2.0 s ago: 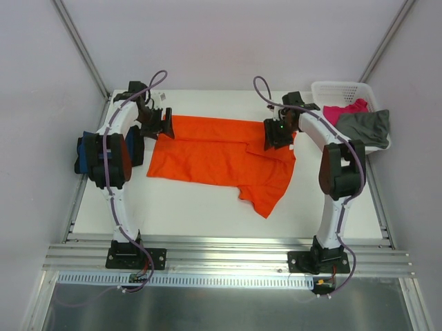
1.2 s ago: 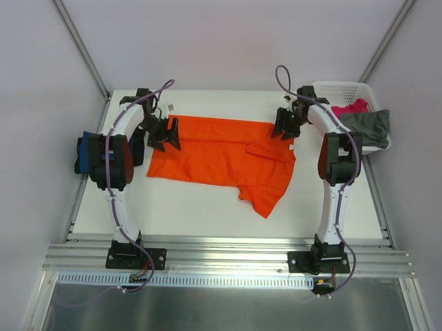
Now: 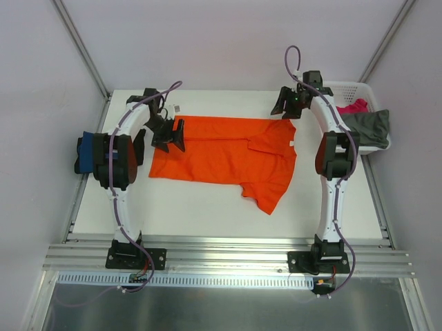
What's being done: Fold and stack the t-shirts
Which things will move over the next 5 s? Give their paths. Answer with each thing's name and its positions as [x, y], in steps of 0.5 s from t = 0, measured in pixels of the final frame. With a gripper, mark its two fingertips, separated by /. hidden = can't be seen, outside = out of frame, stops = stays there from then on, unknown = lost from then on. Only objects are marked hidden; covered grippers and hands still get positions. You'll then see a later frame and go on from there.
robot's left gripper: [169, 151]/[184, 150] [168, 145]/[184, 145] [168, 146]/[183, 146] [166, 150]/[182, 150] [161, 153]/[178, 154] [147, 166]/[162, 172] [146, 166]/[161, 172] [145, 165]/[161, 172] [145, 165]/[161, 171] [145, 163]/[161, 169] [141, 168]/[158, 173]
robot's right gripper: [272, 114]/[282, 117] [269, 126]/[279, 131] [268, 132]/[279, 137] [269, 123]/[281, 128] [269, 129]/[281, 134] [268, 187]/[277, 180] [267, 199]/[272, 190] [277, 207]/[280, 197] [278, 206]/[280, 198] [282, 202]/[282, 201] [275, 183]/[275, 183]

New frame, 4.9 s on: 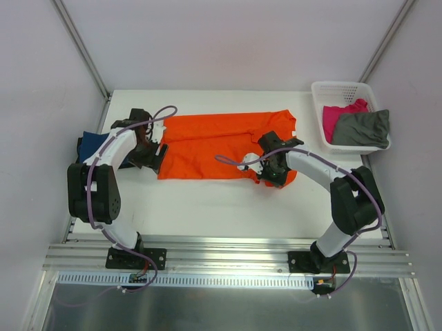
orange t-shirt: [232, 147] [232, 147] [232, 146] [231, 146] [230, 142] [229, 139] [229, 135] [231, 133] stops
robot's left gripper: [141, 167]/[158, 173] [153, 180]/[165, 181] [158, 179]/[164, 178] [157, 175]/[158, 175] [154, 157]/[154, 157] [156, 142]/[157, 142] [162, 138]/[162, 138] [165, 143]/[166, 143] [155, 139]/[172, 138] [164, 124]/[182, 125] [179, 143]/[193, 143]
robot's right gripper: [276, 186]/[276, 186] [276, 183]/[276, 183] [276, 183]/[276, 183] [278, 181]/[278, 181] [286, 164]/[286, 164] [287, 139]/[287, 139] [285, 117]/[285, 117] [284, 119]/[284, 119] [283, 115]/[294, 101] [263, 120]/[278, 109] [251, 140]/[266, 132]

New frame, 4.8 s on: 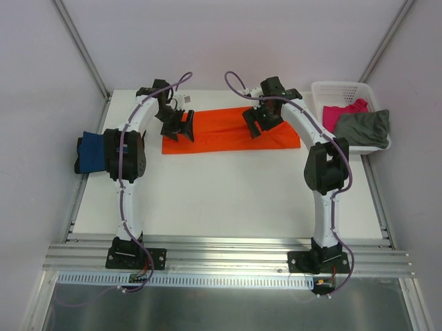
orange t-shirt: [231, 130] [231, 130] [231, 130] [231, 130] [231, 130] [231, 130] [230, 129] [226, 128] [224, 128] stops
robot's left gripper: [178, 140]/[193, 140] [175, 144]/[188, 144] [156, 139]/[167, 139] [160, 139]/[169, 139] [165, 138]/[166, 138] [168, 134]/[169, 134] [166, 129]/[166, 130] [160, 127]/[161, 127] [161, 128]/[162, 128] [158, 126]/[159, 126] [145, 124]/[165, 127]
robot's right gripper: [253, 138]/[267, 129] [251, 143]/[265, 136] [251, 143]/[265, 135] [252, 143]/[266, 135] [250, 143]/[264, 135] [251, 143]/[265, 135] [251, 143]/[265, 134] [250, 143]/[264, 134] [251, 133]/[267, 126] [264, 131]/[280, 129] [258, 134]/[274, 133]

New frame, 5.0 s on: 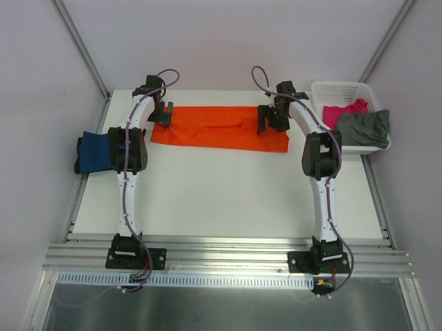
orange t-shirt: [221, 128] [222, 130] [232, 140] [236, 144] [236, 145] [235, 145] [231, 150] [228, 152] stops
robot's left gripper: [145, 124]/[165, 128] [151, 132]/[168, 134] [153, 162]/[170, 164] [159, 139]/[177, 143] [186, 143]/[199, 145] [187, 153]/[200, 156] [187, 177]/[201, 183] [195, 167]/[208, 179] [179, 149]/[193, 158] [172, 165]/[187, 169] [175, 179]/[189, 181]
robot's right gripper: [258, 134]/[274, 134] [259, 133]/[274, 134] [267, 132]/[283, 133] [276, 123]/[294, 123] [267, 137]/[284, 138] [267, 137]/[282, 144] [261, 121]/[272, 132] [253, 117]/[264, 126] [270, 118]/[284, 127] [270, 131]/[284, 141] [264, 125]/[277, 133]

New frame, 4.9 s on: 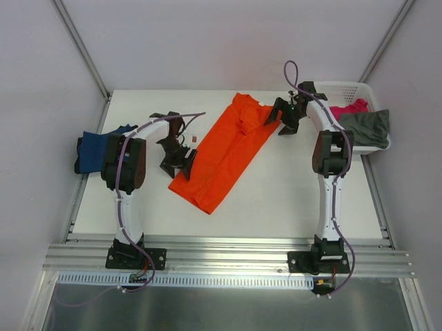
orange t-shirt: [227, 152] [231, 154] [231, 157] [231, 160] stops
robot's left gripper: [175, 177]/[189, 180] [191, 191]/[204, 196] [195, 198]/[208, 204] [207, 201]/[219, 208] [207, 205]/[219, 214] [207, 175]/[219, 192] [183, 168]/[197, 174] [189, 201]/[200, 202] [194, 205]/[203, 205] [193, 211]/[202, 211] [196, 213]/[202, 212]
robot's right gripper: [265, 125]/[279, 134] [260, 122]/[274, 131] [257, 118]/[271, 126] [243, 117]/[256, 125] [251, 112]/[263, 121] [268, 120]/[284, 127] [260, 180]/[278, 181] [258, 215]/[272, 213] [244, 213]/[256, 210] [247, 224]/[258, 222] [243, 224]/[252, 224]

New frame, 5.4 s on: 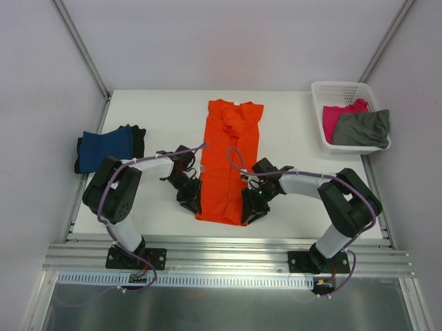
orange t-shirt: [230, 162] [231, 156] [233, 146] [234, 138] [233, 135] [232, 130] [229, 128] [227, 128] [227, 128] [227, 128] [231, 132]
robot's left gripper: [199, 213]/[202, 213] [202, 213]/[202, 213] [210, 181]/[211, 181] [216, 162]/[216, 162] [210, 143]/[210, 143] [214, 129]/[214, 129] [199, 127]/[218, 127] [190, 111]/[212, 112] [205, 147]/[223, 150] [222, 151]/[239, 155] [240, 163]/[256, 172]
robot's right gripper: [241, 223]/[246, 223] [248, 216]/[248, 216] [261, 191]/[261, 191] [261, 159]/[261, 159] [253, 139]/[253, 139] [251, 131]/[251, 131] [246, 132]/[260, 131] [239, 118]/[254, 116] [234, 136]/[246, 138] [232, 130]/[244, 134] [235, 122]/[246, 126]

